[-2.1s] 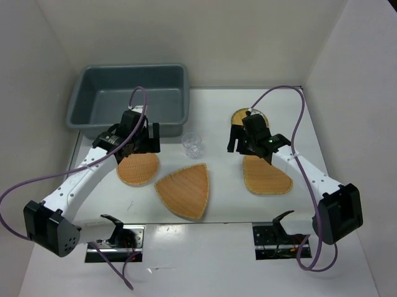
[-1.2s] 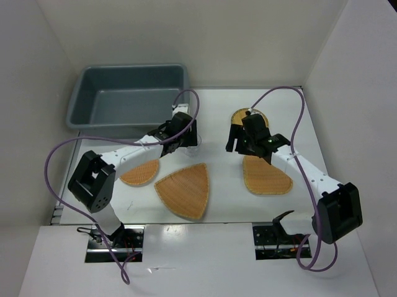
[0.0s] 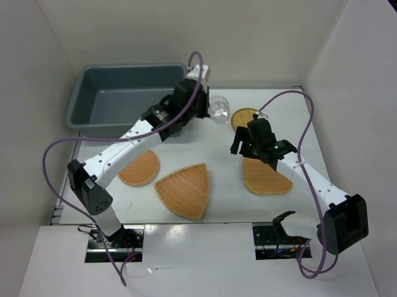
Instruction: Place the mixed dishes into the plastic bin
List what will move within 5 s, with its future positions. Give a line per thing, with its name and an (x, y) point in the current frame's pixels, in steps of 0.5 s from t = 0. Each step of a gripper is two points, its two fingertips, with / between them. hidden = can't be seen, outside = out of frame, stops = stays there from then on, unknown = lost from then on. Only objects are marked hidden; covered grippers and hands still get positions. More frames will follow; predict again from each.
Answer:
clear plastic cup: (218, 110) (162, 105) (168, 116) (171, 118) (171, 118) (171, 118) (171, 118) (171, 118) (171, 118) hidden (171, 118)
triangular woven tray: (185, 191) (185, 191) (185, 191) (185, 191) (185, 191) (185, 191) (185, 192) (191, 194) (208, 186) (202, 142) (145, 85)
robot's left gripper: (207, 103)/(207, 103) (153, 96)/(153, 96) (160, 114)/(160, 114) (160, 116)/(165, 115) (146, 90)/(166, 87) (167, 146)/(181, 151) (175, 164)/(187, 170) (182, 176)/(189, 181) (192, 182)/(192, 182) (201, 154)/(201, 154) (156, 92)/(156, 92)
robot's right gripper: (232, 148)/(249, 152) (234, 153)/(251, 158) (234, 154)/(251, 158) (234, 154)/(251, 158) (234, 154)/(251, 158) (233, 154)/(250, 158) (233, 154)/(250, 158) (234, 153)/(250, 157) (235, 151)/(252, 156) (246, 143)/(263, 149) (248, 143)/(265, 150)

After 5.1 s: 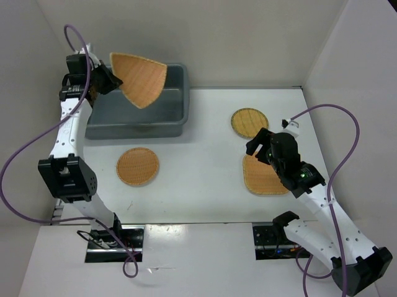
triangular woven tray: (139, 79) (118, 98) (114, 106) (115, 110) stops
round orange woven plate: (138, 166) (138, 166) (138, 166) (138, 166) (138, 166) (138, 166) (138, 166) (140, 164) (143, 161) (147, 158) (153, 157)
robot's left gripper: (121, 82)/(121, 82) (103, 104)/(103, 104) (104, 116)/(104, 116) (98, 123)/(106, 110) (78, 86)/(91, 71) (118, 162)/(131, 152) (114, 181)/(125, 169) (124, 180)/(127, 175) (129, 177)/(131, 174) (135, 165)/(135, 165) (141, 156)/(141, 156)

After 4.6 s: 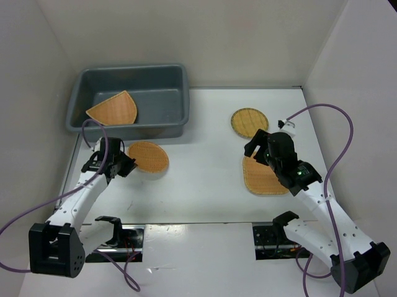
round orange woven plate: (148, 157) (154, 157) (162, 159) (176, 164) (183, 164) (181, 162) (178, 162) (193, 152) (168, 115) (122, 88) (120, 106)
robot's left gripper: (135, 165)/(135, 165) (142, 156)/(142, 156) (146, 163)/(146, 163) (163, 166)/(163, 166) (167, 164)/(167, 164) (166, 163)/(166, 163) (166, 165)/(166, 165) (180, 151)/(180, 151) (177, 97)/(177, 97) (111, 96)/(111, 96) (112, 109)/(112, 108)
robot's right gripper: (246, 146)/(263, 152) (246, 146)/(263, 152) (233, 156)/(234, 156) (218, 153)/(218, 153) (208, 157)/(208, 157) (199, 158)/(199, 158) (195, 161)/(195, 161) (214, 136)/(228, 140) (247, 110)/(263, 118) (251, 125)/(269, 133) (259, 131)/(277, 139)

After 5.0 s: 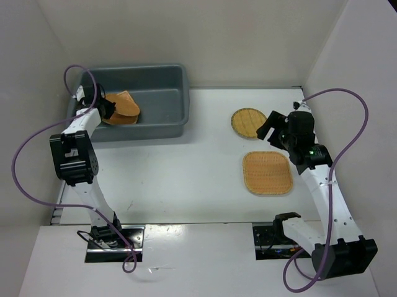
square woven tray: (267, 173) (267, 173) (267, 173) (267, 173) (267, 173) (267, 173) (262, 173) (252, 172) (246, 172) (238, 165) (211, 116)
robot's left gripper: (114, 109)/(114, 109) (102, 115)/(108, 102) (83, 96)/(95, 80) (186, 116)/(200, 114) (211, 157)/(225, 158) (212, 157)/(225, 158) (208, 157)/(221, 153) (221, 167)/(232, 164) (229, 171)/(235, 169) (234, 169)/(234, 169) (193, 97)/(193, 97)
robot's right gripper: (259, 130)/(277, 138) (260, 132)/(278, 140) (260, 132)/(278, 140) (285, 142)/(286, 143) (302, 165)/(302, 165) (296, 177)/(296, 177) (279, 172)/(279, 172) (273, 172)/(273, 172) (266, 173)/(266, 173) (267, 171)/(268, 172) (275, 145)/(282, 154)

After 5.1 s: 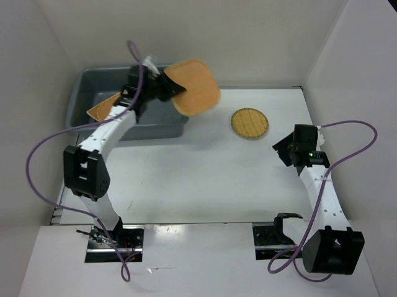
square woven tray: (192, 87) (142, 93) (115, 103) (117, 104) stops
robot's left gripper: (185, 90)/(185, 90) (108, 89)/(108, 89) (112, 107)/(112, 107) (112, 106)/(113, 102) (103, 106)/(109, 91) (84, 101)/(95, 87) (128, 80)/(142, 71) (198, 131)/(213, 127) (215, 136)/(230, 133) (223, 136)/(234, 131) (232, 131)/(238, 126)
robot's right gripper: (275, 147)/(281, 156) (271, 152)/(278, 161) (271, 152)/(278, 161) (271, 153)/(278, 161) (270, 153)/(277, 161) (270, 153)/(277, 161) (269, 152)/(275, 159) (275, 137)/(275, 137) (267, 130)/(267, 130) (266, 125)/(266, 125) (269, 130)/(269, 130)

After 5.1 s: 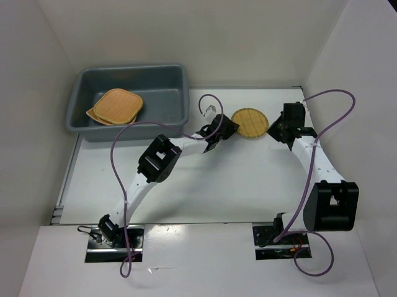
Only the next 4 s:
round yellow bamboo plate: (250, 123) (252, 119) (216, 90) (136, 65) (121, 109) (126, 106) stops
robot's left gripper: (234, 130)/(238, 126) (240, 124)/(240, 124) (217, 83)/(217, 83) (108, 75)/(108, 75) (111, 112)/(111, 112) (116, 112)/(116, 112) (108, 113)/(112, 96) (81, 90)/(96, 75) (117, 152)/(132, 143)
robot's right gripper: (270, 132)/(270, 132) (266, 133)/(272, 138) (270, 117)/(287, 131) (266, 124)/(283, 137) (260, 135)/(276, 147) (260, 137)/(277, 149) (260, 137)/(277, 149) (258, 136)/(274, 147) (251, 142)/(265, 151)

